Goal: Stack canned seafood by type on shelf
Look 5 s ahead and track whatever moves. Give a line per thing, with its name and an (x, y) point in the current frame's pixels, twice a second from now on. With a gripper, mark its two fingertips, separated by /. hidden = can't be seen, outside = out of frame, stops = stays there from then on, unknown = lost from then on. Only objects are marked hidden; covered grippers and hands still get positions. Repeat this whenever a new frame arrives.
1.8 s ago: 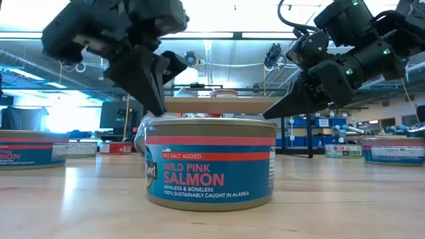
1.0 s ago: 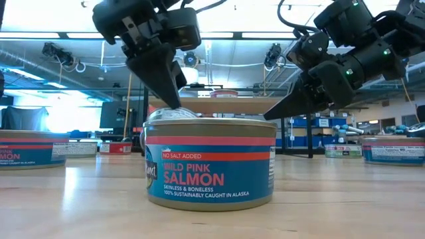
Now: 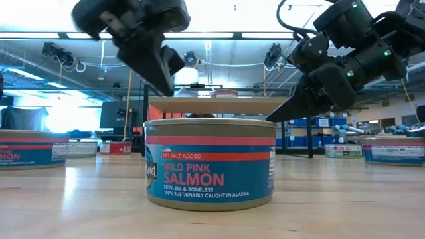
robot's left gripper: (169, 95)/(169, 95) (155, 111)/(146, 112) (153, 139)/(142, 142) (157, 149)/(148, 153) (155, 135)/(155, 135) (145, 131)/(141, 132) (158, 149)/(146, 153) (157, 153)/(156, 153) (167, 110)/(167, 110) (183, 101)/(183, 101) (187, 131)/(187, 131)
robot's right gripper: (267, 122)/(267, 122) (266, 121)/(266, 121) (266, 121)/(266, 121) (266, 121)/(266, 121) (266, 121)/(266, 121) (267, 122)/(266, 122) (266, 122)/(266, 122) (266, 121)/(266, 121) (267, 122)/(267, 122) (267, 123)/(267, 123) (262, 110)/(262, 110)

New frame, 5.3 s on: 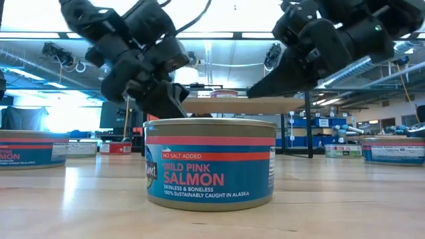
robot's left gripper: (190, 129)/(190, 129) (180, 126)/(180, 126) (178, 126)/(178, 126) (178, 124)/(178, 124) (178, 123)/(178, 123) (177, 124)/(177, 124) (176, 126)/(176, 126) (176, 127)/(176, 127) (176, 128)/(176, 128) stops
robot's right gripper: (246, 97)/(246, 97) (204, 121)/(204, 121) (203, 151)/(201, 148) (221, 153)/(221, 153) (241, 124)/(238, 124) (247, 146)/(243, 144) (247, 151)/(245, 150) (238, 136)/(238, 136) (237, 130)/(235, 130) (231, 152)/(229, 149) (235, 147)/(234, 144)

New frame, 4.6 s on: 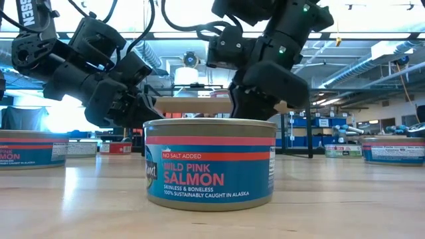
robot's left gripper: (175, 130)/(175, 130) (175, 130)/(175, 130) (175, 130)/(175, 130) (175, 130)/(175, 130) (175, 130)/(175, 130) (181, 128)/(181, 128) (208, 151)/(208, 151) stops
robot's right gripper: (230, 151)/(229, 149) (235, 147)/(234, 144) (239, 149)/(238, 145) (239, 151)/(239, 151) (242, 134)/(242, 134) (259, 133)/(257, 132) (282, 152)/(282, 152) (260, 151)/(260, 151) (247, 145)/(247, 145) (242, 160)/(242, 160) (230, 140)/(230, 140)

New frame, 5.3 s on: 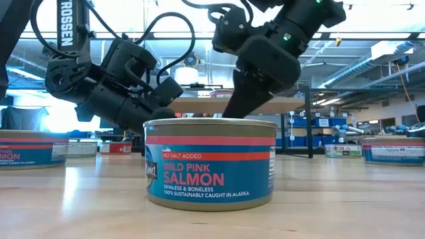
silver seafood tin: hidden (210, 137) (211, 136) (213, 135) (215, 135) (217, 135) (217, 135) (218, 135) (221, 125) (238, 95) (256, 73)
robot's left gripper: (208, 149)/(208, 150) (208, 150)/(208, 150) (210, 147)/(210, 147) (210, 148)/(210, 148) (202, 144)/(202, 144) (188, 140)/(188, 140) stops
robot's right gripper: (220, 127)/(220, 127) (216, 120)/(217, 120) (212, 111)/(212, 111) (214, 108)/(215, 108) (216, 94)/(213, 92) (223, 103)/(214, 100) (229, 110)/(218, 109) (227, 124)/(218, 122) (229, 119)/(223, 118) (235, 53)/(235, 46) (257, 71)/(257, 64)

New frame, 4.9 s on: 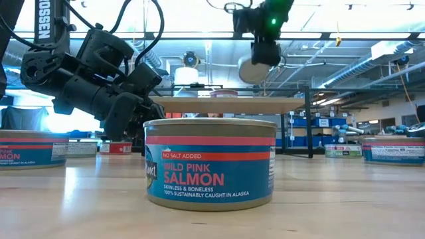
silver seafood tin: (254, 68) (263, 93) (259, 93) (258, 96) (259, 98) (260, 98) (261, 98) (264, 98) stops
robot's left gripper: (189, 138)/(189, 138) (189, 138)/(189, 138) (189, 138)/(189, 138) (189, 138)/(189, 138) (189, 138)/(189, 138) (189, 138)/(189, 138) (189, 138)/(189, 138) (189, 138)/(189, 138) (189, 138)/(189, 138) (190, 135)/(190, 135) (187, 107)/(187, 107)
robot's right gripper: (255, 64)/(255, 57) (264, 89)/(264, 82) (265, 95)/(264, 86) (271, 92)/(269, 84) (276, 94)/(275, 85) (266, 80)/(267, 80) (267, 96)/(267, 96) (272, 97)/(273, 97) (268, 70)/(268, 70) (256, 67)/(256, 67) (258, 57)/(259, 57)

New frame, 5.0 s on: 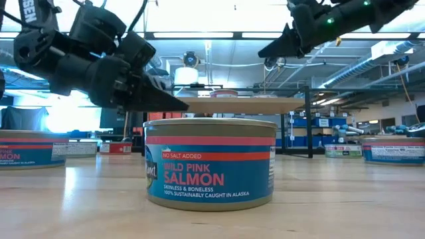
robot's left gripper: (187, 107)/(187, 107) (162, 100)/(162, 100) (96, 115)/(96, 115) (44, 109)/(44, 109) (63, 99)/(63, 99) (28, 63)/(27, 63) outside outside outside outside (130, 120)/(130, 120)
robot's right gripper: (258, 57)/(259, 57) (267, 67)/(267, 67) (271, 74)/(271, 74) (272, 74)/(272, 74) (272, 74)/(272, 74) (272, 76)/(272, 76) (273, 77)/(273, 77) stops

